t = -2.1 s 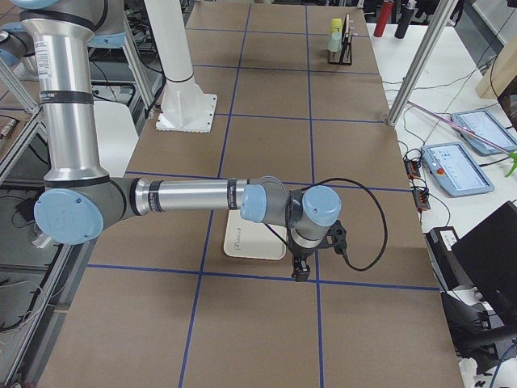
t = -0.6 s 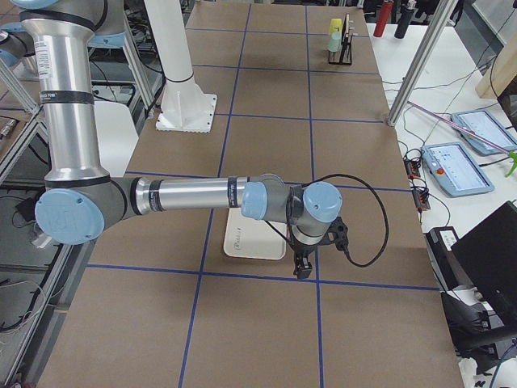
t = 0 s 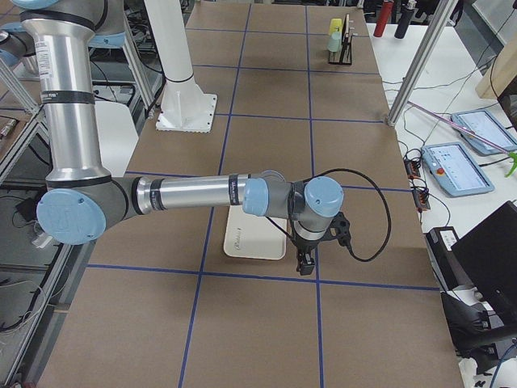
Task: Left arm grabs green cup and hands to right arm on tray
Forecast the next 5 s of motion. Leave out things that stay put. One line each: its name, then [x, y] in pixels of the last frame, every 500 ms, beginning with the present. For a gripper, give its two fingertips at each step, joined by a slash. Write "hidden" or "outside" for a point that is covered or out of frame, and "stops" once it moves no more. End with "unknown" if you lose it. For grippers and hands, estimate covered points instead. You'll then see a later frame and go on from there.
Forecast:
robot's left gripper: outside/[323, 6] [328, 9]/[331, 17] [327, 19]/[331, 28] [325, 26]/[330, 35] [326, 30]/[330, 41] [330, 37]/[334, 47] [332, 35]/[335, 47] stops

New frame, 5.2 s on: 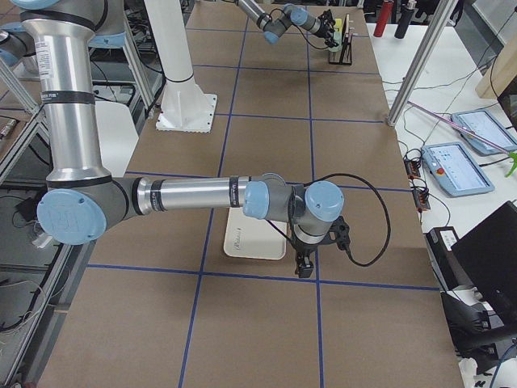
pale green cup: [334, 42] [335, 41] [337, 39] [340, 35] [340, 34] [339, 35] [340, 33] [340, 30] [339, 27] [340, 25] [345, 22]
robot's left gripper: [335, 34]/[338, 47] [335, 35]/[338, 46] [338, 34]/[340, 43] [342, 29]/[344, 38] [343, 28]/[345, 37] [341, 30]/[343, 39] [342, 29]/[343, 37] [344, 25]/[345, 34] [343, 24]/[344, 33] [342, 18]/[343, 27] [345, 11]/[346, 19]

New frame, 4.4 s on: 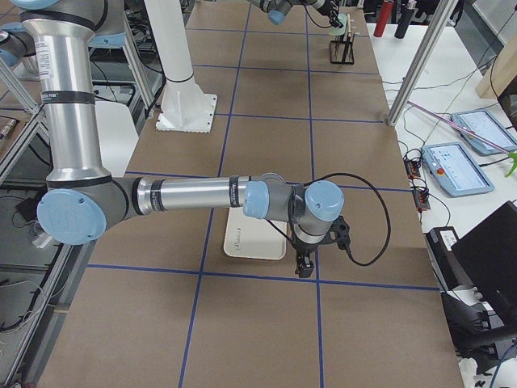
pale green cup: [338, 25] [344, 22] [350, 19] [353, 19] [346, 28] [339, 35] [329, 40] [320, 44] [320, 44] [320, 44] [312, 44]
robot's left gripper: [342, 19]/[343, 28] [344, 12]/[345, 20] [351, 10]/[353, 16] [355, 17]/[360, 17] [350, 26]/[357, 19] [333, 41]/[341, 32] [321, 45]/[330, 35] [320, 46]/[329, 37] [320, 47]/[329, 38] [320, 48]/[329, 39] [315, 47]/[325, 37]
robot's right gripper: [292, 243]/[298, 271] [293, 241]/[300, 269] [295, 240]/[303, 268] [299, 238]/[307, 266] [311, 228]/[318, 255] [323, 186]/[325, 215] [333, 156]/[334, 184] [346, 116]/[344, 143] [346, 95]/[343, 121] [336, 101]/[332, 125] [321, 94]/[315, 119]

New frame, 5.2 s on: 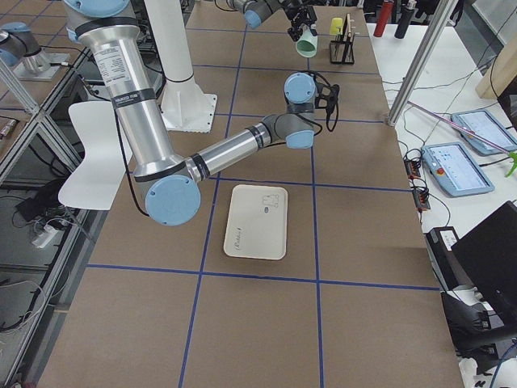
pale green cup: [307, 44] [299, 41] [297, 44] [296, 47] [295, 48] [296, 46] [296, 45] [296, 46] [296, 47] [292, 49] [291, 50]
robot's left gripper: [308, 47]/[317, 37] [298, 46]/[309, 35] [297, 48]/[309, 38] [294, 53]/[307, 45] [290, 53]/[303, 46] [291, 51]/[305, 44] [292, 50]/[306, 43] [291, 50]/[305, 44] [290, 51]/[304, 44] [287, 53]/[301, 47] [286, 54]/[300, 48]
robot's right gripper: [313, 86]/[307, 110] [302, 71]/[297, 95] [291, 58]/[287, 81] [292, 53]/[289, 76] [293, 53]/[292, 76] [291, 52]/[290, 75] [289, 53]/[288, 72] stops

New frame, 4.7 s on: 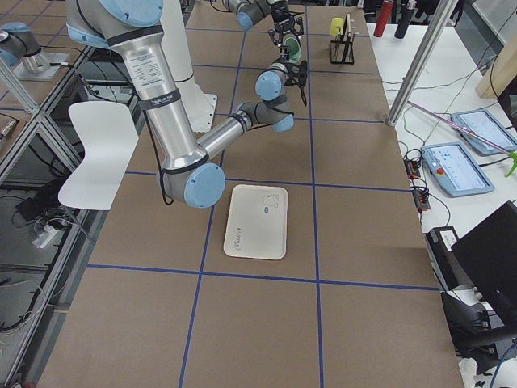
robot's right gripper: [288, 52]/[288, 67] [288, 54]/[287, 69] [289, 55]/[288, 70] [291, 54]/[290, 70] [291, 55]/[290, 69] [292, 54]/[291, 69] [292, 54]/[292, 68] [292, 55]/[291, 66] [291, 56]/[291, 65] [291, 59]/[291, 63] [292, 63]/[292, 64]

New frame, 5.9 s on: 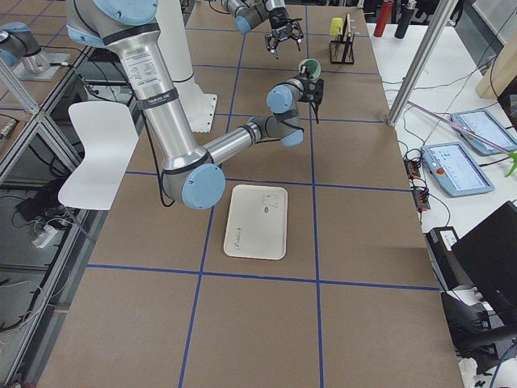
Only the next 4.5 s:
pale green cup: [309, 70] [318, 99] [326, 128] [321, 153] [304, 176] [287, 198] [280, 199] [273, 201] [268, 202] [264, 203]
robot's left gripper: [280, 59]/[300, 51] [283, 59]/[303, 50] [295, 58]/[312, 50] [308, 50]/[322, 46] [320, 37]/[332, 35] [326, 29]/[337, 29] stops
robot's right gripper: [310, 78]/[310, 79] [328, 102]/[328, 103] [337, 132]/[338, 133] [331, 168]/[332, 170] [313, 202]/[313, 203] [290, 205]/[290, 206] [280, 209]/[280, 210] [276, 205]/[276, 206] [272, 206]/[273, 208] [269, 207]/[269, 208]

